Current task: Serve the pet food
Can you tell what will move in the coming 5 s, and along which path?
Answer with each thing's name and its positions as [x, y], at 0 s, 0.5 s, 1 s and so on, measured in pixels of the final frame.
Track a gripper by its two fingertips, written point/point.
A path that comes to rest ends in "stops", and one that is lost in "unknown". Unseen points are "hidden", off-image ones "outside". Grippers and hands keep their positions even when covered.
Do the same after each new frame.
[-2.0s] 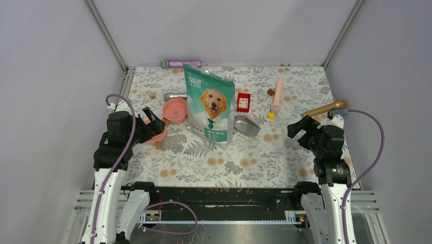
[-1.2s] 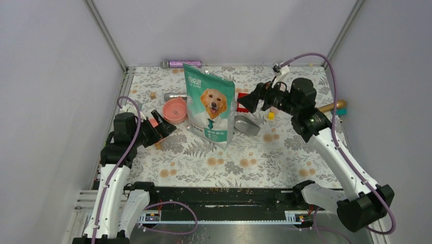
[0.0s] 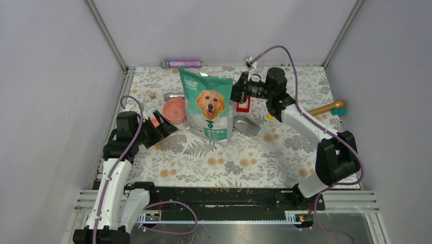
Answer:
green dog food bag: [207, 107] [220, 120] [228, 120] stops
robot's left gripper: [162, 138]/[176, 128] [163, 138]/[178, 129] [168, 137]/[181, 127] [176, 134]/[186, 123] [198, 111]/[211, 103] [198, 122]/[213, 114] [199, 122]/[214, 115] [202, 124]/[216, 116] [203, 125]/[217, 118] stops
robot's right gripper: [220, 95]/[220, 95] [228, 116]/[228, 116] [245, 118]/[246, 118] [254, 119]/[276, 115] [239, 90]/[263, 82] [226, 90]/[248, 80] [227, 84]/[249, 75] [226, 85]/[248, 76] [224, 79]/[245, 71] [221, 78]/[239, 73] [229, 86]/[233, 85]

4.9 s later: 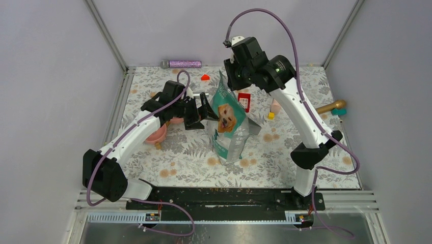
robot's left gripper: [205, 127]/[219, 119] [205, 127]/[219, 120] [205, 127]/[219, 120] [203, 128]/[218, 122] [189, 107]/[200, 100] [197, 94]/[207, 90] [199, 99]/[209, 95] [195, 95]/[207, 91] [202, 97]/[210, 95] [212, 96]/[212, 96] [214, 96]/[214, 96]
robot's right gripper: [229, 85]/[233, 83] [226, 89]/[233, 87] [226, 91]/[233, 88] [226, 106]/[226, 106] [223, 112]/[223, 112] [223, 114]/[223, 114] [223, 114]/[223, 114] [223, 114]/[223, 114] [223, 114]/[223, 114] [221, 109]/[227, 108] [210, 95]/[217, 93]

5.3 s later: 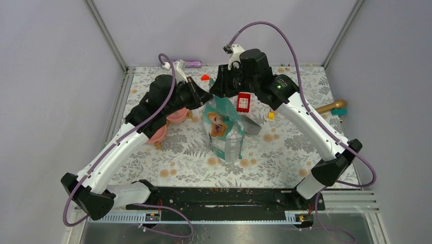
robot's left gripper: [213, 96]/[213, 96] [212, 96]/[212, 96] [211, 96]/[211, 96] [203, 92]/[210, 91] [207, 90]/[214, 89] [212, 90]/[213, 90] [214, 90]/[214, 90] [216, 90]/[216, 90] [216, 89]/[216, 89] [209, 92]/[221, 91] [212, 88]/[224, 87]
robot's right gripper: [210, 91]/[214, 90] [208, 90]/[210, 90] [212, 89]/[212, 89] [221, 93]/[221, 93] [219, 93]/[224, 91] [218, 90]/[227, 87] [213, 86]/[219, 84] [216, 86]/[216, 86] [225, 82]/[225, 82] stops

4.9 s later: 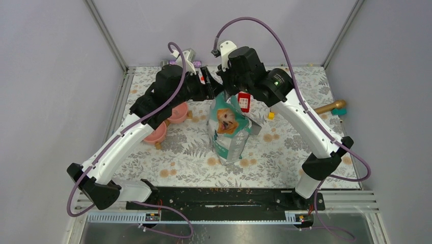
green dog food bag: [229, 123] [229, 123] [230, 123] [229, 123] [227, 123] [226, 123] [226, 123] [226, 123] [225, 123] [221, 126] [217, 128]
robot's left gripper: [211, 88]/[224, 87] [219, 88]/[223, 88] [225, 88]/[227, 88] [219, 87]/[219, 87] [213, 88]/[213, 88] [212, 88]/[212, 88] [207, 90]/[219, 89] [216, 91]/[224, 91] [214, 91]/[214, 91] [209, 96]/[209, 96] [197, 104]/[197, 104]
robot's right gripper: [225, 84]/[225, 84] [225, 85]/[225, 85] [227, 86]/[227, 86] [234, 79]/[234, 79] [227, 81]/[229, 80] [219, 86]/[226, 82] [221, 87]/[221, 87] [225, 88]/[225, 88] [229, 81]/[229, 81] [224, 84]/[225, 83] [213, 96]/[228, 87]

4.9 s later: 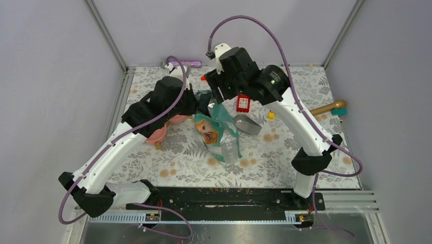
green dog food bag: [217, 128] [215, 128] [214, 128] [214, 129] [216, 128] [217, 127] [214, 128] [220, 128] [233, 127] [263, 126] [282, 126]
metal scoop: [244, 124] [244, 124] [244, 124] [244, 124] [244, 124] [244, 124] [244, 124] hidden hidden hidden [254, 112]
robot's left gripper: [198, 103]/[198, 103] [194, 105]/[194, 105] [192, 106]/[193, 106] [190, 107]/[190, 107] [195, 106]/[195, 106] [196, 105]/[196, 105] [190, 107]/[190, 107] [194, 106]/[194, 106] [207, 104]/[207, 104] [189, 101]/[209, 97] [201, 107]/[219, 103]
robot's right gripper: [214, 95]/[228, 86] [211, 98]/[232, 87] [199, 96]/[220, 84] [199, 113]/[219, 101] [225, 101]/[246, 92] [230, 101]/[249, 92] [209, 114]/[228, 103] [238, 112]/[241, 110] [247, 111]/[247, 111] [295, 112]/[295, 112] [300, 114]/[300, 114]

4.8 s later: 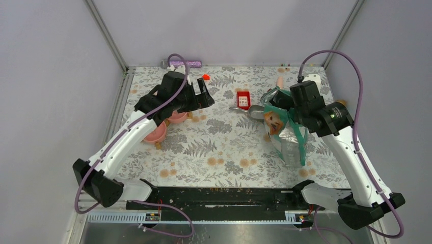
green dog food bag: [285, 126] [277, 125] [276, 124] [283, 124] stops
metal scoop: [254, 112] [254, 112] [254, 112] [254, 112] [254, 112] [254, 112] [255, 113] [257, 111] [257, 111] [256, 111] [242, 112]
robot's left gripper: [194, 106]/[213, 101] [209, 103]/[227, 100] [217, 102]/[234, 100] [228, 104]/[243, 106] [231, 104]/[245, 108] [231, 106]/[246, 109] [240, 111]/[245, 110] [240, 121]/[242, 120] [245, 120]/[251, 117] [253, 127]/[254, 126] [231, 128]/[233, 128]
robot's right gripper: [304, 114]/[304, 114] [291, 115]/[291, 115] [297, 115]/[297, 115] [308, 111]/[313, 114] [296, 108]/[314, 115] [303, 105]/[321, 112] [310, 103]/[329, 111] [315, 107]/[334, 118] [317, 110]/[336, 121] [317, 111]/[336, 122] [312, 113]/[332, 121]

